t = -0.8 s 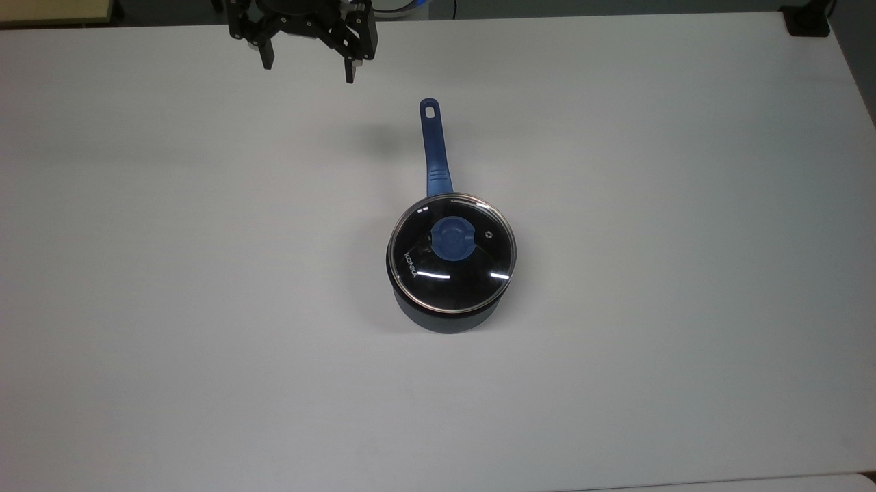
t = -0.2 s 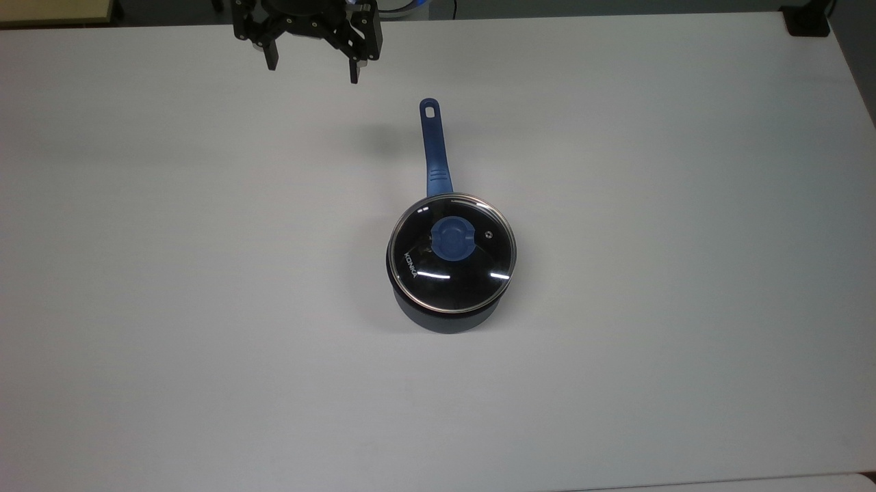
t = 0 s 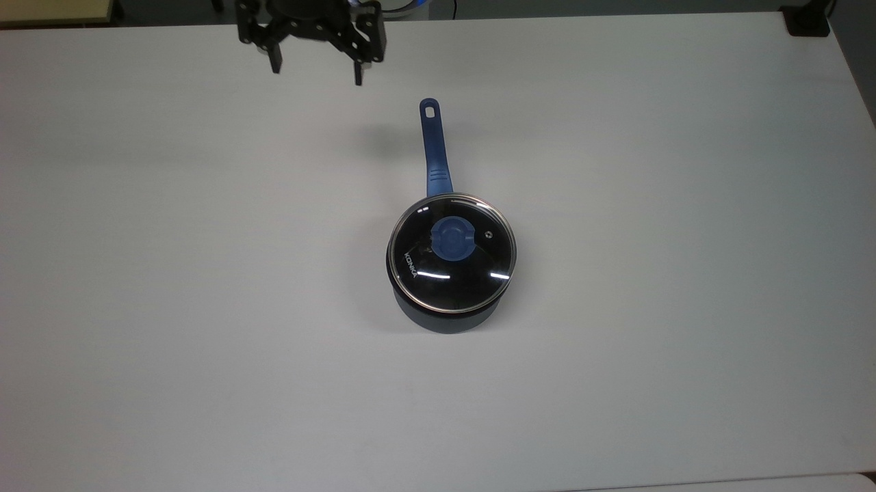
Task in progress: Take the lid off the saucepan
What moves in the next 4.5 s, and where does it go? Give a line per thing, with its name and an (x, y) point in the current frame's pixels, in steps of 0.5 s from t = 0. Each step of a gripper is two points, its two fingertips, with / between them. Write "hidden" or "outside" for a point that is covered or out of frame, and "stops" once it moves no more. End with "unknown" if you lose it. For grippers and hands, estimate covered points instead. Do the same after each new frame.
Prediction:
glass lid with blue knob: (452, 253) (452, 253) (452, 253) (452, 253) (452, 253) (451, 245) (417, 227) (339, 237) (265, 255) (271, 268)
gripper: (279, 69)/(354, 80) (351, 146)/(423, 148) (402, 222)/(471, 219) (415, 244)/(484, 242) (420, 248)/(482, 246) (430, 247)/(473, 245) (405, 222)/(449, 221) (283, 215)/(328, 220) (236, 251)/(278, 257) (237, 260)/(284, 265)

